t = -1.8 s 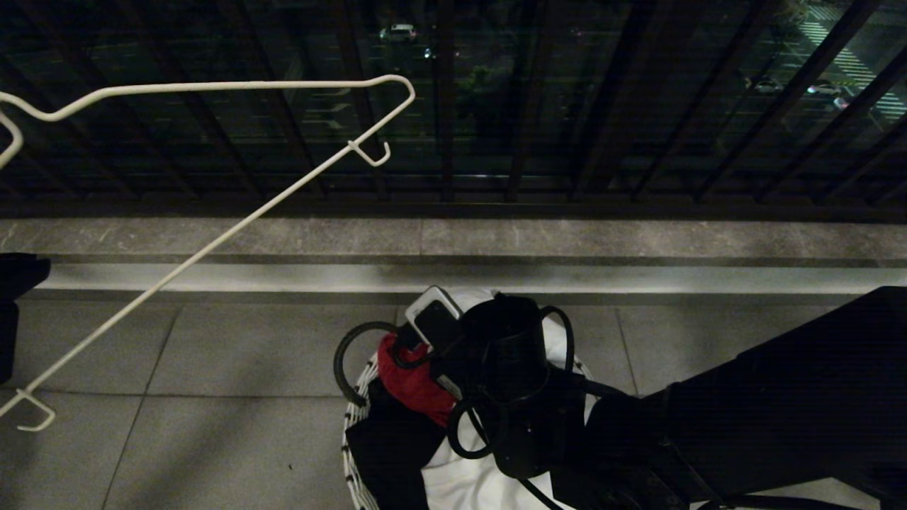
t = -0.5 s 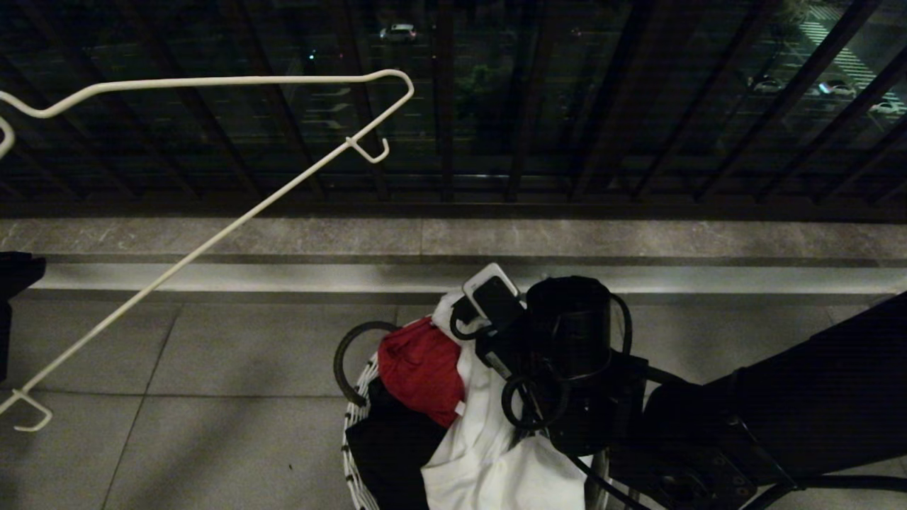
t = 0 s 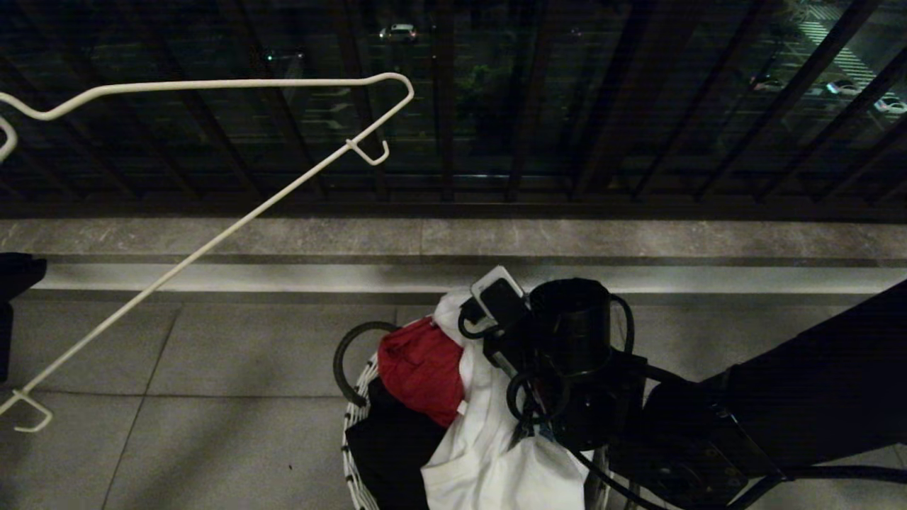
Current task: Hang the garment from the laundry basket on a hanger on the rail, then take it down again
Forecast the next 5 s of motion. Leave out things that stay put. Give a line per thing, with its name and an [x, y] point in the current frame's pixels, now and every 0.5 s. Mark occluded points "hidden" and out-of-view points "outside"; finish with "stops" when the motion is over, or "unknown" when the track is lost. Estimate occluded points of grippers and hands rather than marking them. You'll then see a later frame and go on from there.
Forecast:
white wire hanger: [156, 190] [156, 190] [157, 193] [158, 196] [159, 198] [159, 198] [159, 198] [163, 198] [173, 193] [174, 191] [168, 219]
white T-shirt with blue logo: [499, 422] [499, 422] [499, 422] [499, 422] [499, 422] [499, 422] [501, 420] [508, 415] [516, 407] [520, 391] [522, 378]
robot's left gripper: [3, 273] [3, 274] [1, 274] [2, 278] [1, 278] [1, 278] [1, 278] [9, 279] [42, 263] [48, 244] [40, 303]
robot's right gripper: [523, 312] [504, 322] [503, 302] [510, 298] [511, 314] [507, 301] [510, 297] [498, 278] [486, 232] [492, 211] [500, 215]

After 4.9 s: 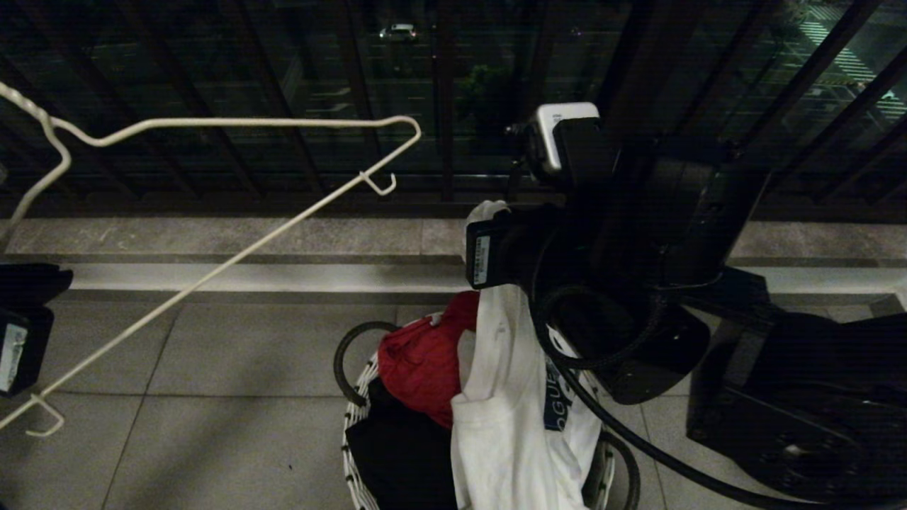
white wire hanger: [164, 213] [176, 235] [187, 255] [185, 252] [180, 249] [180, 251] [181, 254] [181, 258] [183, 263] [178, 282] [211, 302]
white T-shirt with blue logo: [522, 380] [523, 375] [524, 372] [522, 375] [520, 379] [515, 382] [511, 385] [504, 381] [499, 380] [503, 374] [505, 374]
robot's left gripper: [36, 283] [67, 315] [71, 318] [69, 320] [57, 316] [56, 318] [57, 319] [58, 322] [58, 327] [51, 344] [116, 356]
robot's right gripper: [496, 215] [513, 203] [519, 199] [521, 203] [519, 216] [511, 229] [511, 230] [510, 223] [513, 222] [525, 211] [529, 205]

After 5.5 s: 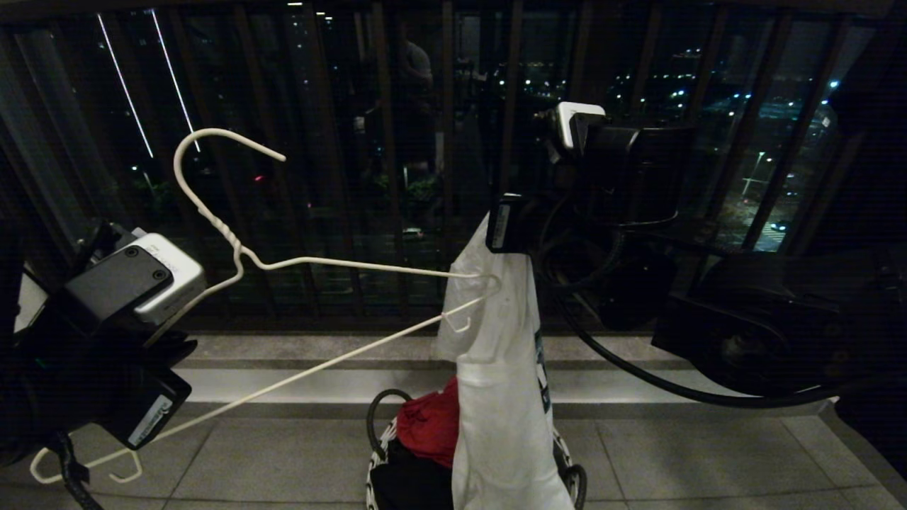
white wire hanger: [248, 306] [265, 290] [286, 289] [316, 290] [329, 293] [333, 299] [335, 299] [337, 291] [350, 290] [358, 294] [366, 285]
robot's left gripper: [174, 345] [194, 331] [217, 328] [253, 329] [253, 333] [253, 338] [254, 335] [253, 330] [265, 332] [267, 334] [277, 329]
robot's right gripper: [519, 204] [516, 206] [517, 202] [526, 209] [528, 217] [536, 217] [540, 215] [539, 215] [532, 220] [523, 235] [502, 250]

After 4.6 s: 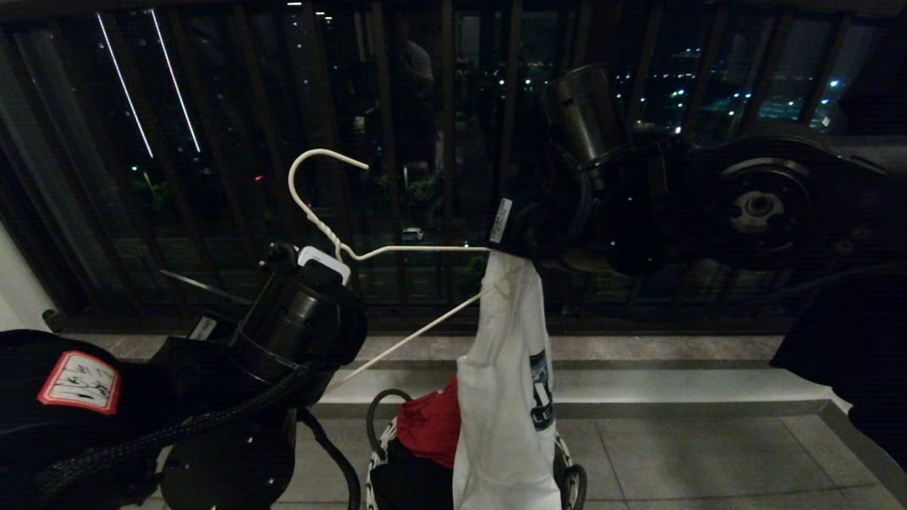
white wire hanger: [360, 295] [367, 283] [377, 267] [389, 249] [397, 238] [404, 230] [409, 222] [408, 214] [409, 212] [396, 212] [386, 212]
white T-shirt with blue logo: [507, 381] [503, 382] [497, 372] [491, 359] [486, 349] [481, 342] [476, 335] [470, 325] [470, 321] [447, 329] [429, 336]
robot's left gripper: [269, 335] [281, 328] [318, 316] [339, 292] [351, 288] [367, 280] [378, 280] [384, 269] [387, 269] [374, 255] [364, 247]
robot's right gripper: [519, 237] [499, 250] [478, 207] [472, 185] [449, 187] [438, 186] [432, 181] [422, 183] [418, 185] [423, 185] [462, 179]

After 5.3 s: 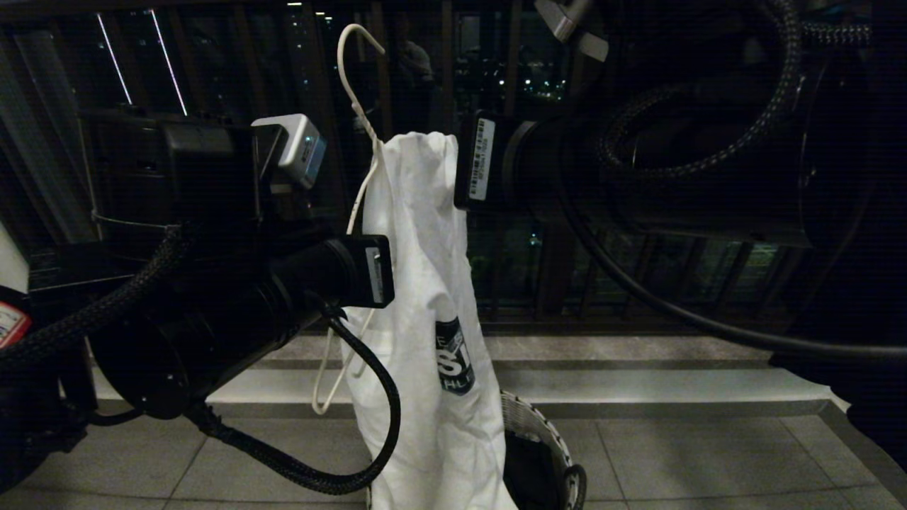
white wire hanger: [385, 211] [385, 212] [394, 227] [397, 247] [401, 273] [407, 294] [417, 309] [429, 322] [436, 327] [430, 322] [422, 315]
white T-shirt with blue logo: [428, 334] [429, 333] [438, 339] [447, 345] [459, 357] [468, 367] [476, 375] [487, 384] [492, 389] [486, 386] [483, 380]
robot's left gripper: [363, 247] [365, 249] [371, 270] [373, 289] [369, 317] [368, 337] [374, 358] [381, 380] [377, 394] [371, 392] [358, 388]
robot's right gripper: [484, 179] [531, 164] [579, 171] [604, 183] [620, 171] [610, 159] [587, 181] [544, 197] [532, 252] [512, 261] [503, 258]

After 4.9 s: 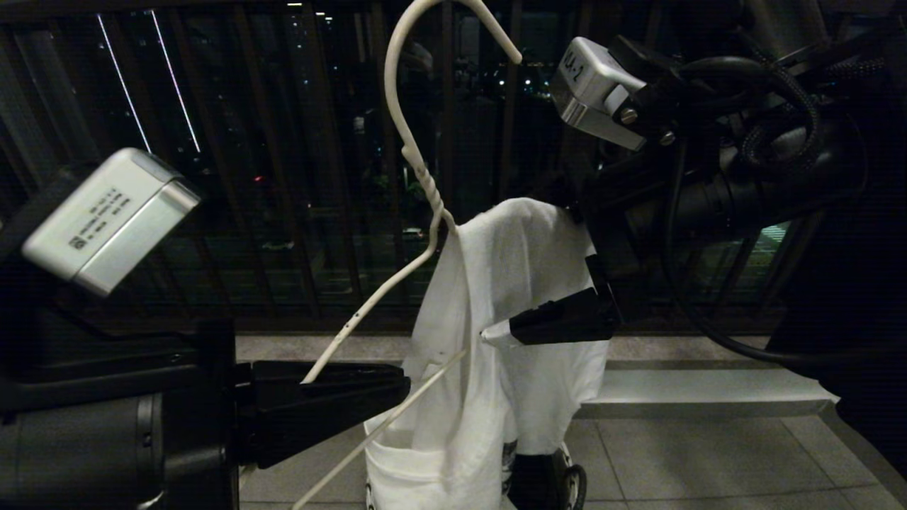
white wire hanger: [422, 315] [423, 319] [423, 323] [424, 329] [426, 334] [426, 313] [431, 273] [452, 241] [479, 203] [496, 170] [510, 153]
white T-shirt with blue logo: [483, 380] [484, 383] [485, 386] [498, 391] [520, 397] [532, 397] [547, 389] [550, 370] [556, 350] [559, 327] [567, 317]
robot's left gripper: [359, 388] [352, 384] [343, 380] [341, 379] [342, 377] [338, 363] [206, 178] [135, 132] [214, 274] [373, 370] [408, 348]
robot's right gripper: [504, 260] [498, 250] [495, 252] [495, 253] [501, 253] [514, 259] [532, 258] [531, 250] [549, 209] [561, 171] [571, 162]

